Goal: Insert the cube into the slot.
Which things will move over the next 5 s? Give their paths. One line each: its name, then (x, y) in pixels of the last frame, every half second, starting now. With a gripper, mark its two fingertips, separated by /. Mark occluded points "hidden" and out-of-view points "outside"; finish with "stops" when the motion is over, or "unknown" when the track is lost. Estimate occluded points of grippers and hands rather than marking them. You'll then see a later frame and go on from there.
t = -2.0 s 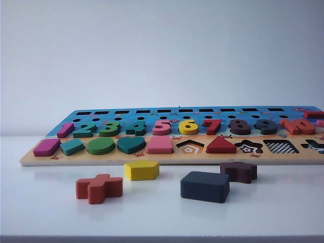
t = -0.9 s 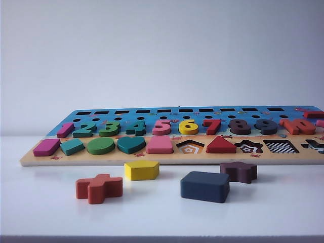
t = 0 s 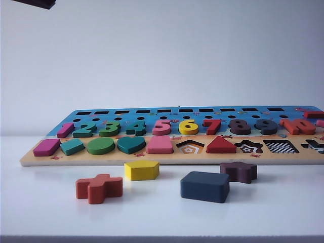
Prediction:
dark blue square block: (205, 187) (205, 187) (205, 187) (205, 187) (205, 187) (205, 187) (205, 187) (204, 188) (203, 187) (202, 185) (187, 95)
robot's left gripper: (51, 2)/(51, 2) outside outside outside stops
robot's right gripper: outside (252, 27)/(264, 49) (251, 55)/(262, 78) (229, 124)/(227, 130) (187, 170)/(213, 168) (172, 186)/(203, 181) (179, 200)/(204, 190) (187, 202)/(206, 193) (192, 208)/(207, 198) (192, 204)/(206, 195) (172, 96)/(191, 104)

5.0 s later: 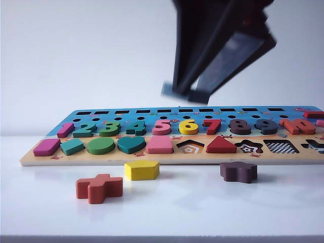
dark blue square block: (186, 94) (236, 53) (269, 77) (281, 100) (285, 102) (289, 112) (286, 134) (284, 138) (284, 139) (284, 139) (282, 143)
robot's left gripper: outside outside outside outside outside outside outside (93, 7)/(93, 7) (101, 19)/(101, 19) (103, 26)/(103, 26) (103, 26)/(103, 26)
robot's right gripper: (172, 95)/(191, 102) (220, 53)/(242, 62) (257, 84)/(281, 90) (264, 103)/(288, 109) (269, 105)/(294, 110) (272, 117)/(297, 121) (268, 140)/(293, 143) (264, 144)/(288, 147) (266, 145)/(290, 148) (266, 145)/(290, 148) (266, 148)/(290, 151)

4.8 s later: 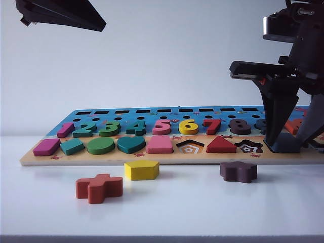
robot's right gripper: (266, 148)/(290, 151) (266, 149)/(290, 152) (264, 148)/(288, 151) (265, 148)/(289, 151) (265, 149)/(289, 152) (265, 149)/(290, 152) (264, 145)/(295, 148) (263, 129)/(294, 134) (267, 80)/(297, 87) (273, 25)/(298, 35) (316, 18)/outside

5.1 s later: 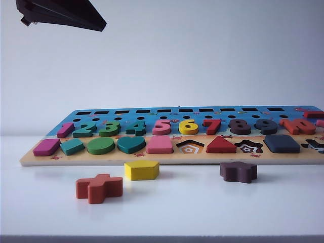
robot's left gripper: (104, 26)/(104, 26) (103, 26)/(103, 26) (94, 21)/(94, 21) (69, 9)/(69, 9) outside outside outside stops

